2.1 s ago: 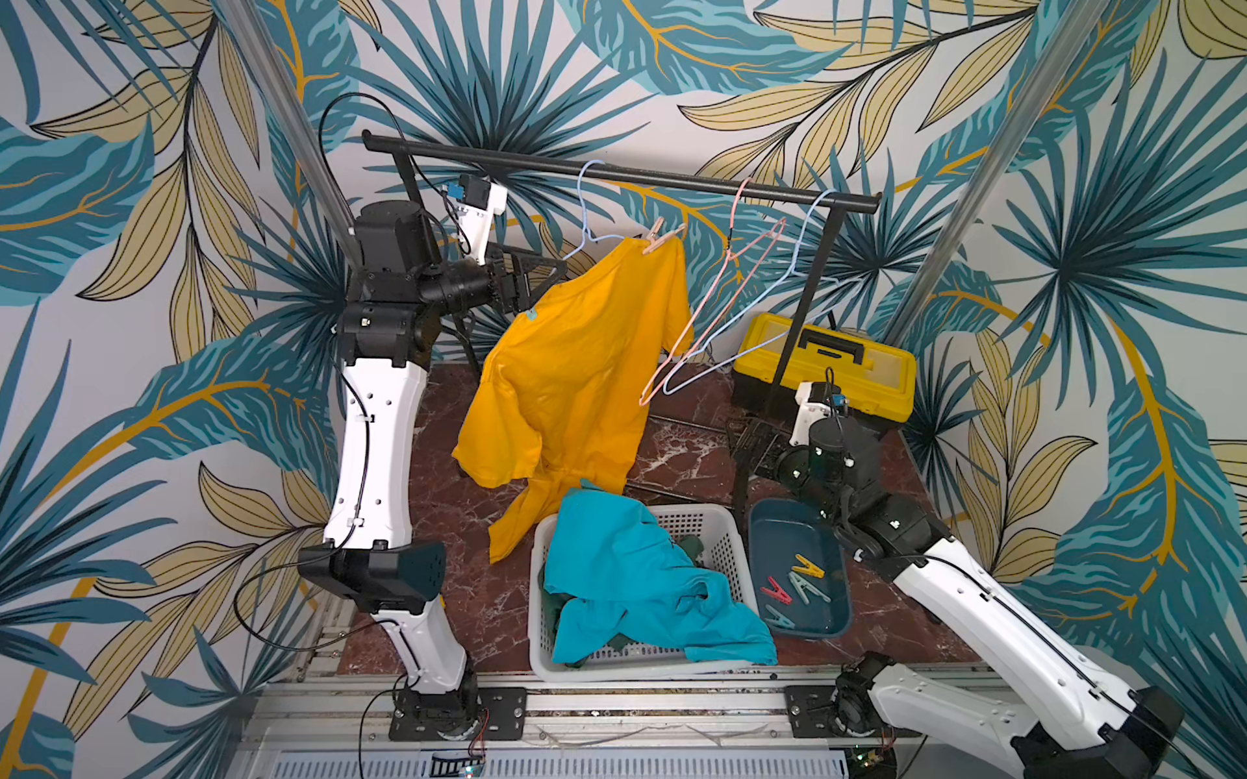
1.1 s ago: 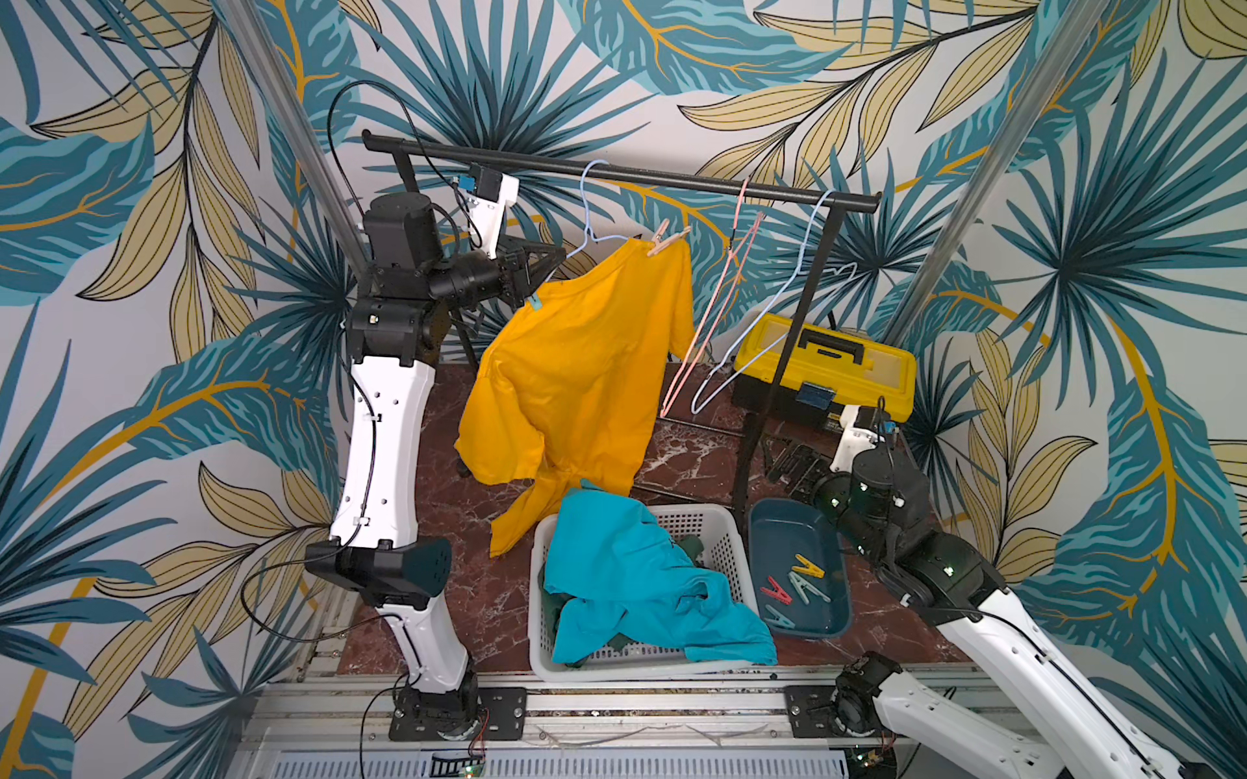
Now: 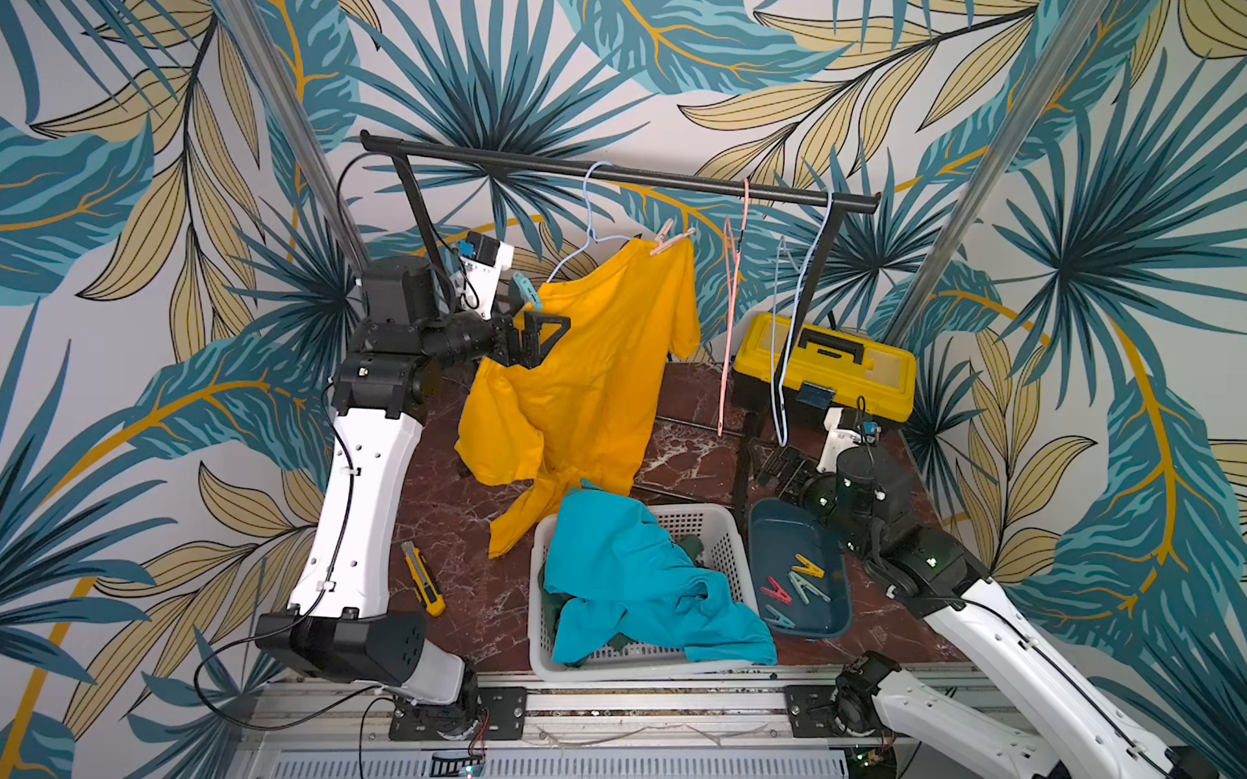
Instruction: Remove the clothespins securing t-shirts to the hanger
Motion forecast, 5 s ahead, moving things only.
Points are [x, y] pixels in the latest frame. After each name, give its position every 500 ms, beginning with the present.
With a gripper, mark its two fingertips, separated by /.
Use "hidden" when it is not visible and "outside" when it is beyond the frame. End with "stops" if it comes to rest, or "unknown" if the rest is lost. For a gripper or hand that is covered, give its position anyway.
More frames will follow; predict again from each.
yellow t-shirt: [583, 384] [586, 384] [590, 382] [592, 380] [587, 371] [579, 364] [557, 379] [527, 388] [509, 373] [516, 325] [540, 338]
light blue wire hanger: [594, 267] [596, 269] [596, 269] [598, 259] [589, 243] [575, 237] [544, 257] [500, 266] [460, 242] [432, 166] [419, 182]
teal clothespin: [526, 290] [530, 290] [532, 292] [528, 288] [519, 274] [502, 277] [471, 307] [421, 333] [364, 342] [306, 329] [262, 379]
pale pink clothespin: [668, 238] [672, 238] [669, 234] [674, 228] [661, 211] [650, 203] [616, 211] [579, 199] [566, 152] [597, 54] [640, 31]
left gripper: [569, 317]/[569, 325] [549, 336]/[549, 343] [537, 333]/[537, 339] [530, 327]/[530, 332] [523, 313]/[523, 318] [507, 321]/[507, 327] [481, 350]/[481, 358] [439, 378]/[441, 384] [396, 391]/[401, 398] [362, 385]/[369, 393] [338, 435]/[348, 443]
right gripper: [756, 448]/[750, 475] [754, 444]/[748, 473] [756, 444]/[750, 473] [755, 444]/[750, 473] [754, 444]/[748, 473] [754, 443]/[748, 472] [764, 448]/[758, 478] [773, 452]/[768, 485] [777, 455]/[775, 490] stops

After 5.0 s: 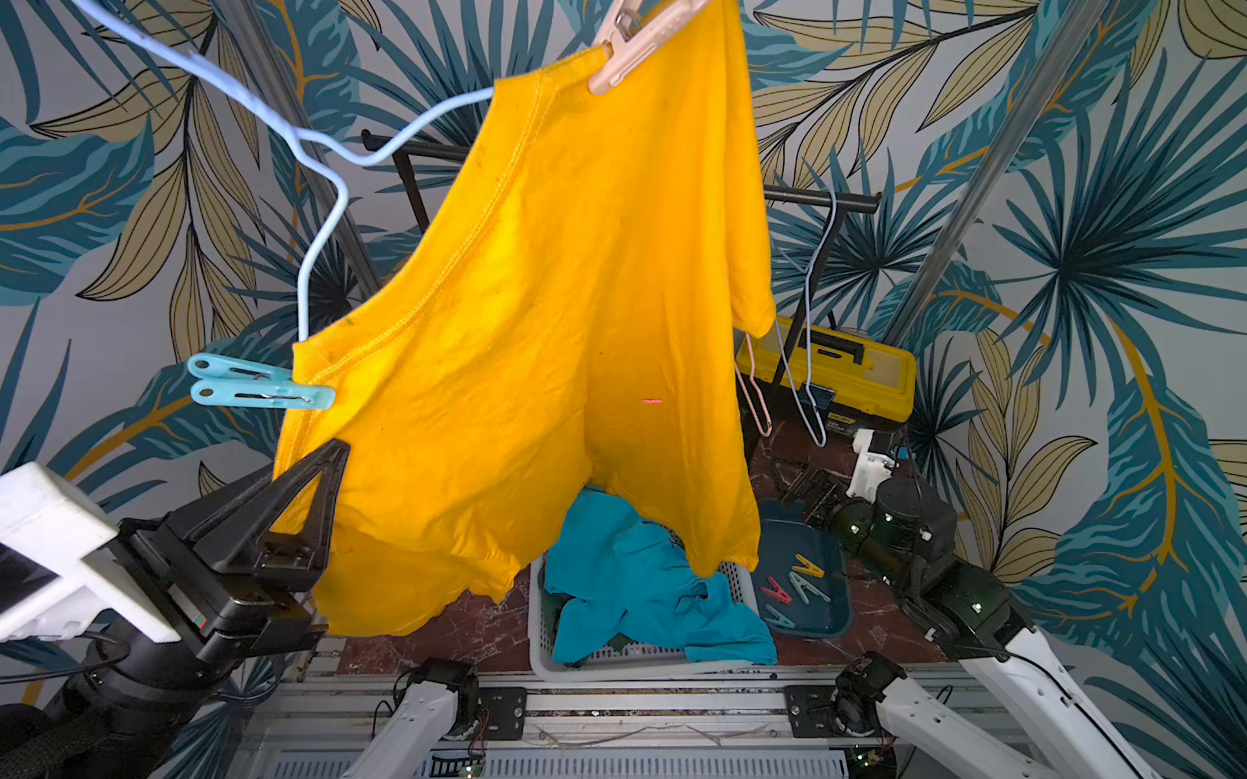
yellow t-shirt: [542, 341] [565, 448] [600, 530] [609, 538] [618, 546] [624, 548] [629, 551] [635, 553] stops
light blue wire hanger: [419, 185] [542, 341] [620, 423] [641, 443] [653, 453] [662, 453] [673, 457] [688, 467] [697, 481] stops
teal clothespin: [259, 384] [411, 440] [522, 471] [551, 480] [569, 483] [583, 475] [592, 476] [600, 480] [609, 485] stops
pale pink clothespin: [643, 31] [694, 238] [735, 391] [746, 433] [743, 453] [747, 457] [764, 467] [782, 490] [794, 518] stops
left gripper: [337, 440]/[347, 448] [440, 493]/[448, 499] [520, 514]/[524, 520] [545, 518]/[546, 524] [560, 519]/[560, 525] [571, 510]/[571, 516] [581, 511]/[581, 516] [590, 507]/[591, 519] [597, 481]/[601, 516] [594, 447]/[610, 482] [618, 458]/[623, 483]
right gripper: [776, 460]/[779, 497] [801, 469]/[805, 512] [828, 454]/[840, 506] [765, 437]/[778, 473] [725, 412]/[736, 445] [675, 404]/[682, 432] [656, 410]/[667, 431] [666, 417]/[671, 430] [684, 437]/[686, 446] [698, 440]/[698, 450] [697, 440]/[697, 449]

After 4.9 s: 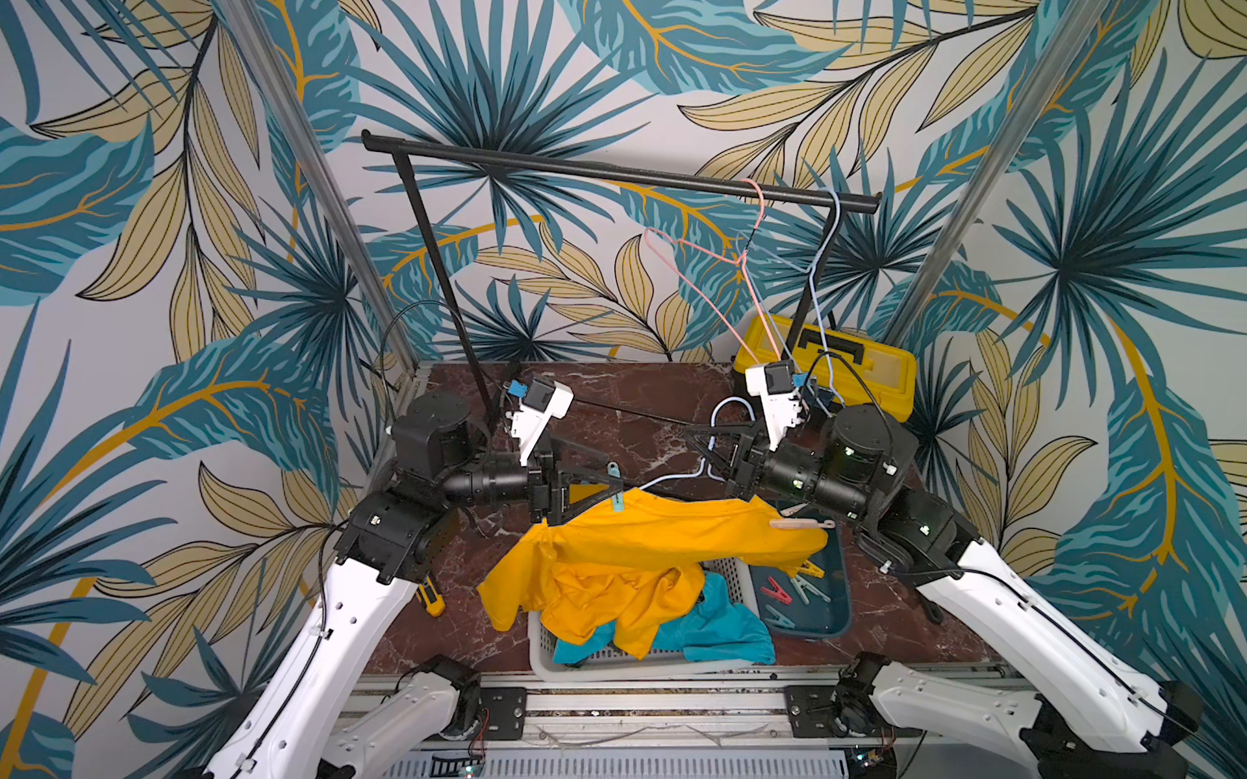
yellow t-shirt: [637, 559] [637, 559] [635, 557] [633, 555] [627, 557] [612, 563] [612, 574] stops
light blue wire hanger: [703, 481] [701, 479] [698, 477] [686, 475] [661, 473] [626, 486] [621, 522] [613, 533] stops
teal clothespin: [616, 487] [614, 487] [610, 483] [603, 477] [594, 471] [573, 482] [578, 484] [605, 499] [649, 518] hidden [783, 524]
pale pink clothespin: [799, 518] [797, 518] [793, 518] [780, 513] [754, 504] [717, 509] [710, 546] [701, 544] stops
left gripper: [618, 456]/[623, 485] [618, 465]/[620, 477] [614, 465]/[616, 473] [608, 455]/[608, 463] [597, 448]/[597, 457] [576, 462]/[576, 470] [582, 463]/[582, 473] [614, 476]/[612, 486] [672, 501]/[670, 509] [742, 520]/[738, 528] [784, 524]/[779, 532]
right gripper: [698, 440]/[698, 450] [696, 438]/[696, 448] [692, 436]/[692, 446] [678, 431]/[678, 441] [649, 429]/[649, 439] [612, 441]/[612, 451] [612, 479]/[614, 489] [635, 476]/[639, 500] [751, 473]/[745, 511] [859, 501]/[857, 549] [892, 509]/[891, 565]

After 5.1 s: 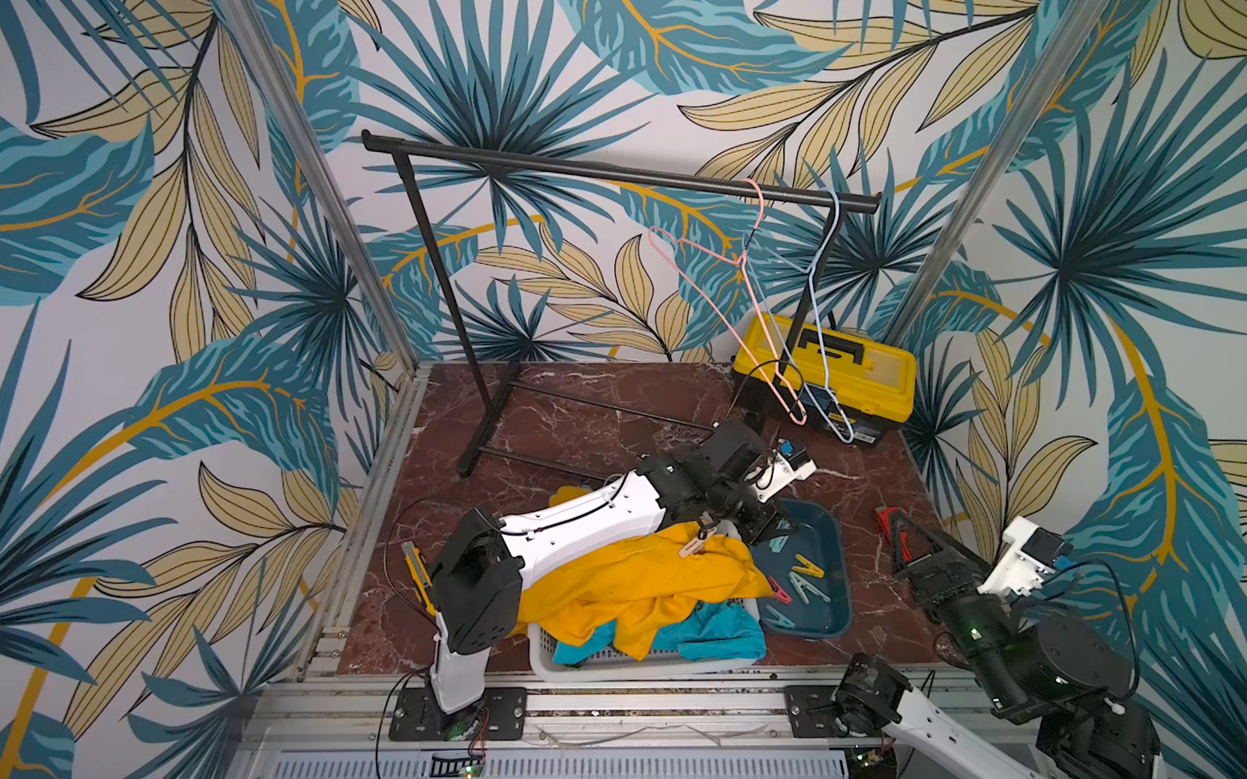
teal clothespin: [783, 524] [803, 530] [799, 561] stops
left gripper: [791, 524]/[785, 532] [814, 516]/[799, 534] [828, 522]/[801, 543] [826, 543]/[800, 564] [803, 557]/[771, 582] [768, 561]/[725, 592] [713, 517]/[681, 546] [668, 481]/[651, 502] [655, 480]/[635, 503] [643, 479]/[620, 504] [640, 483]/[617, 506]
right gripper: [894, 510]/[894, 567] [900, 516]/[902, 571] [904, 520]/[904, 575] [905, 520]/[905, 575] [886, 513]/[884, 566] [851, 501]/[848, 551] [828, 495]/[826, 545] [809, 497]/[807, 545] stops

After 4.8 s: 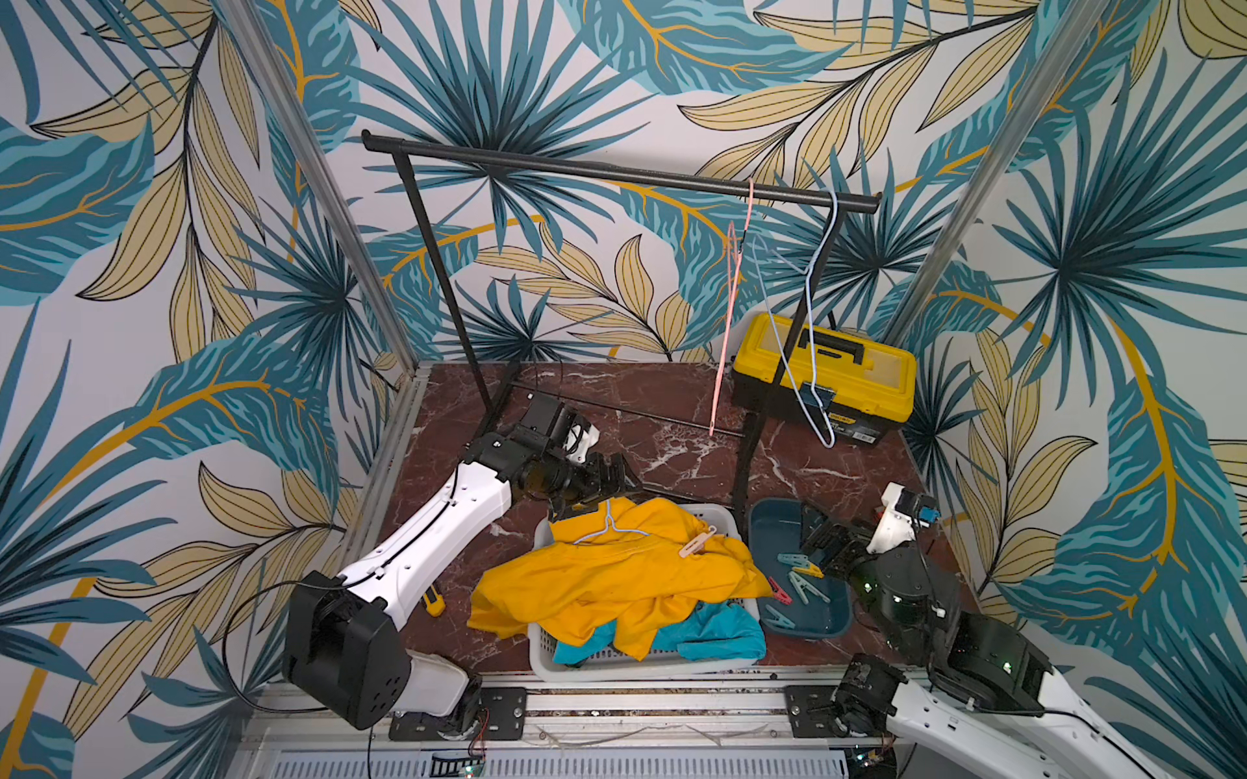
light blue wire hanger: [612, 536] [612, 536] [614, 536] [618, 532] [618, 528] [618, 512] [620, 512] [616, 504] stops
left gripper: [639, 479]/[616, 504] [638, 489]/[618, 508] [625, 499]/[618, 506] [626, 499]/[620, 506] [629, 491]/[625, 499] [629, 477]/[627, 485] [633, 475]/[631, 483] [627, 467]/[627, 475] stops
right gripper: [805, 502]/[803, 549] [805, 502]/[803, 549] [805, 502]/[803, 549] [809, 504]/[805, 549] [797, 504]/[793, 551] [731, 510]/[742, 555] [694, 528]/[731, 576] [694, 539]/[738, 590] stops

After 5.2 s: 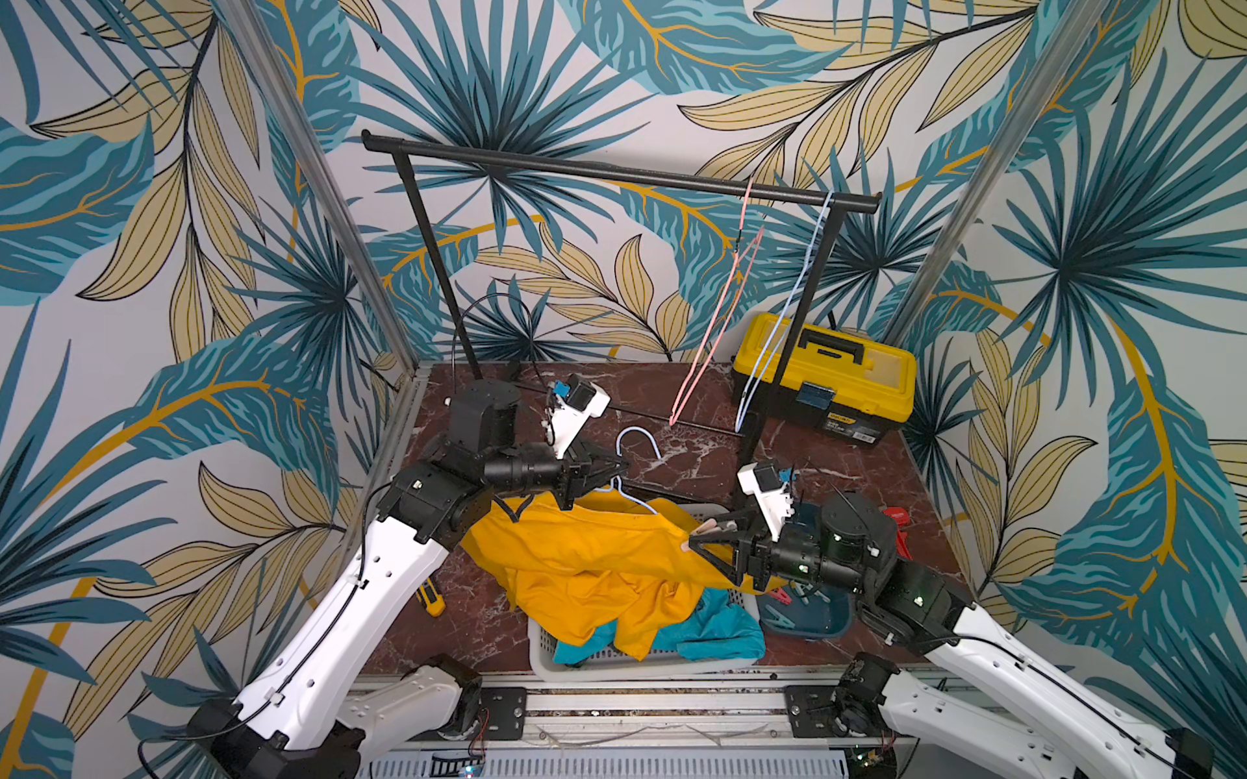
pale pink clothespin: [703, 532] [701, 536] [701, 537] [705, 536] [720, 519] [751, 535] [801, 605] [801, 615] stops
right gripper: [688, 538]/[736, 584] [694, 534]/[736, 576] [697, 527]/[711, 544] [701, 523]/[706, 533] [720, 509]/[723, 521] [762, 511]/[762, 530] [832, 541]/[827, 574] [811, 529]/[810, 567] [726, 496]/[741, 536] [657, 478]/[674, 509] [612, 479]/[620, 495]

